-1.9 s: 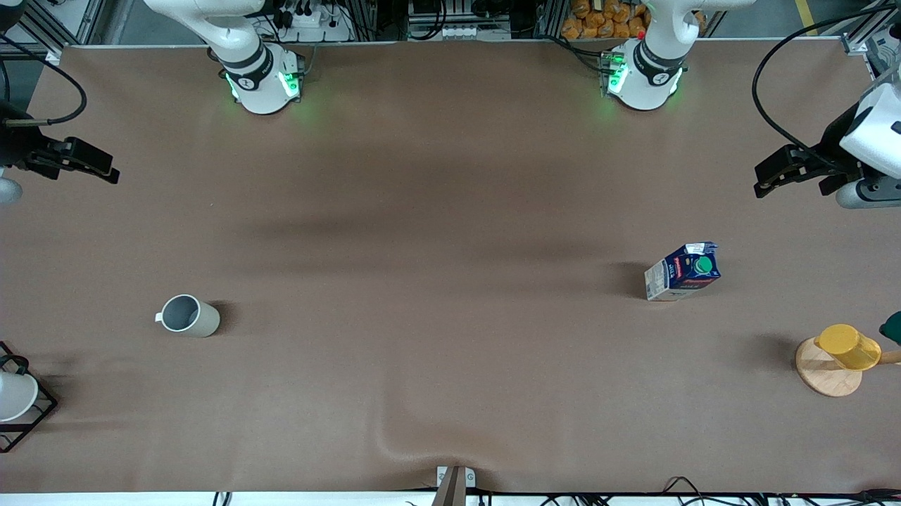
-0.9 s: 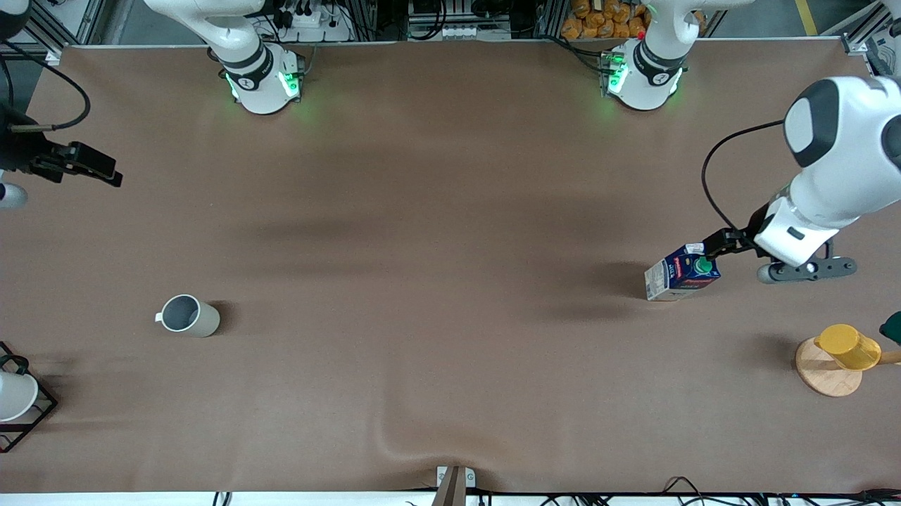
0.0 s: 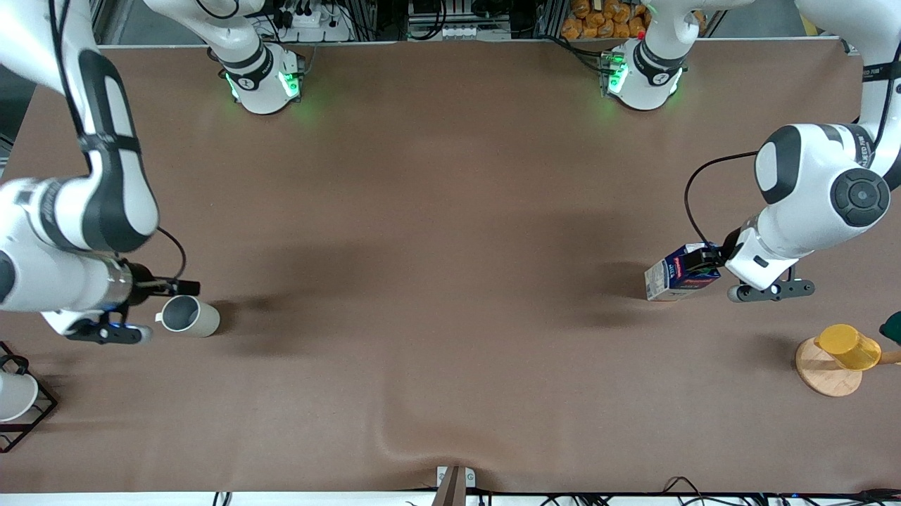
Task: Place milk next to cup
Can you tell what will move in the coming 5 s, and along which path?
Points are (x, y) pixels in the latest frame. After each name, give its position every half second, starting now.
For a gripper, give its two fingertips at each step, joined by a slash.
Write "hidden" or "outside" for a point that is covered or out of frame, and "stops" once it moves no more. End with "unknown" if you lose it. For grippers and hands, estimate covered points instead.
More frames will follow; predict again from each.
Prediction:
grey cup with handle: (189, 315) (189, 315) (189, 315) (189, 315) (214, 324) (232, 330) hidden hidden hidden hidden (431, 292)
blue and white milk carton: (683, 271) (683, 271) (683, 271) (683, 271) (682, 278) (679, 282) (672, 282) (666, 280) (660, 279) (640, 272) (586, 256)
robot's left gripper: (690, 269)/(732, 265) (685, 267)/(727, 263) (683, 267)/(724, 263) (686, 268)/(713, 265) (686, 271)/(707, 269) (686, 275)/(708, 273) (682, 273)/(705, 273) (669, 271)/(691, 271) (667, 272)/(690, 271) (653, 267)/(676, 267) (593, 243)/(617, 243)
robot's right gripper: (152, 283)/(195, 286) (181, 299)/(221, 300) (188, 303)/(226, 302) (201, 305)/(211, 304) (205, 314)/(207, 314) (262, 322)/(265, 321) (348, 303)/(350, 302) (422, 288)/(424, 287) (446, 283)/(448, 283) (431, 290)/(458, 286) (394, 300)/(435, 298)

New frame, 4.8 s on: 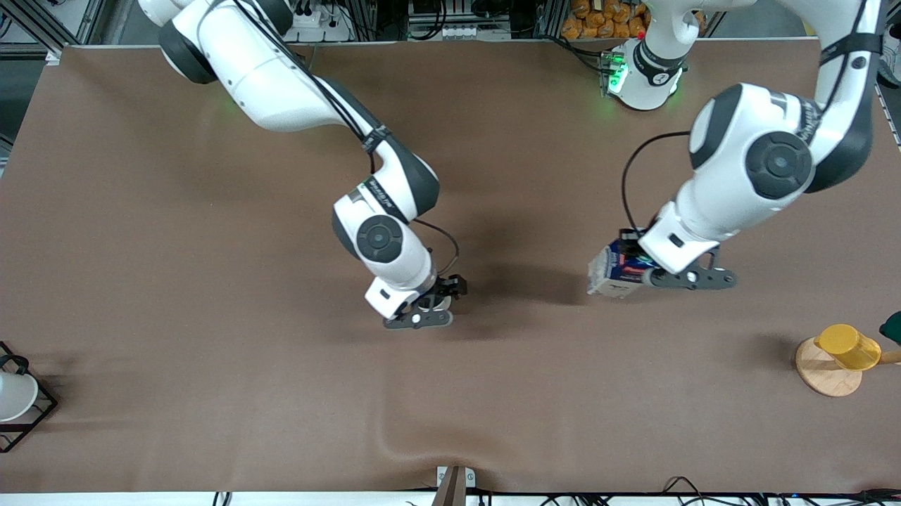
blue and white milk carton: (622, 266) (548, 247) (495, 236) (469, 235) (450, 235) (443, 236) (443, 239) stops
robot's left gripper: (627, 255)/(651, 256) (549, 230)/(573, 227) (483, 213)/(505, 209) (455, 214)/(476, 212) (438, 221)/(459, 220) (435, 224)/(456, 223) (434, 225)/(455, 224) (432, 226)/(456, 225) (430, 227)/(457, 225) (417, 228)/(458, 226) (439, 241)/(485, 236)
robot's right gripper: (415, 297)/(454, 293) (352, 296)/(396, 292) (210, 292)/(258, 283) (134, 228)/(187, 221) (93, 210)/(148, 207) (92, 210)/(147, 207) (81, 211)/(137, 206) (68, 203)/(125, 198) (64, 202)/(121, 197) (57, 201)/(115, 196) (56, 201)/(114, 196)

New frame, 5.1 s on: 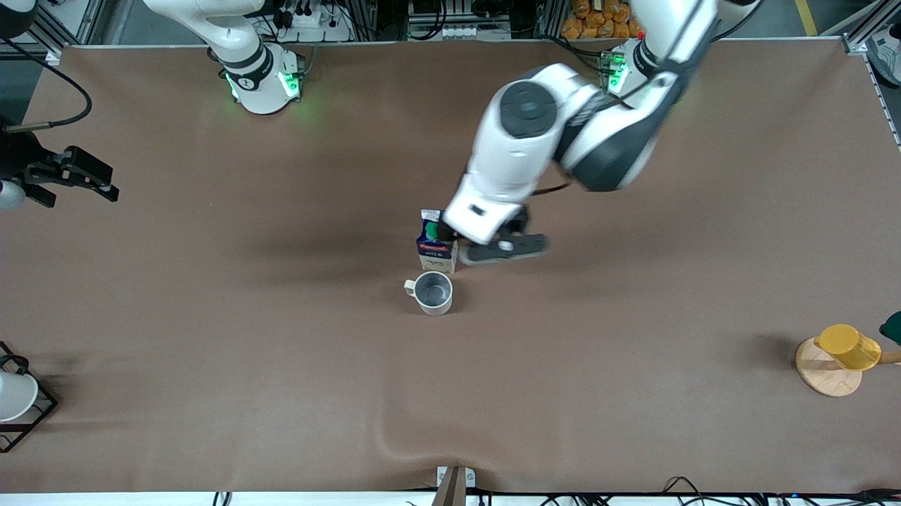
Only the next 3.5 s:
robot's left gripper: (453, 246)/(500, 240) (573, 275)/(620, 255) (660, 281)/(709, 261) (730, 253)/(786, 239) (738, 206)/(799, 197) (768, 188)/(832, 183) (779, 191)/(844, 187) (776, 190)/(840, 187)
robot's right gripper: (55, 201)/(114, 196) (52, 198)/(112, 193) (52, 193)/(111, 188) (46, 185)/(107, 180) (44, 185)/(104, 180) stops

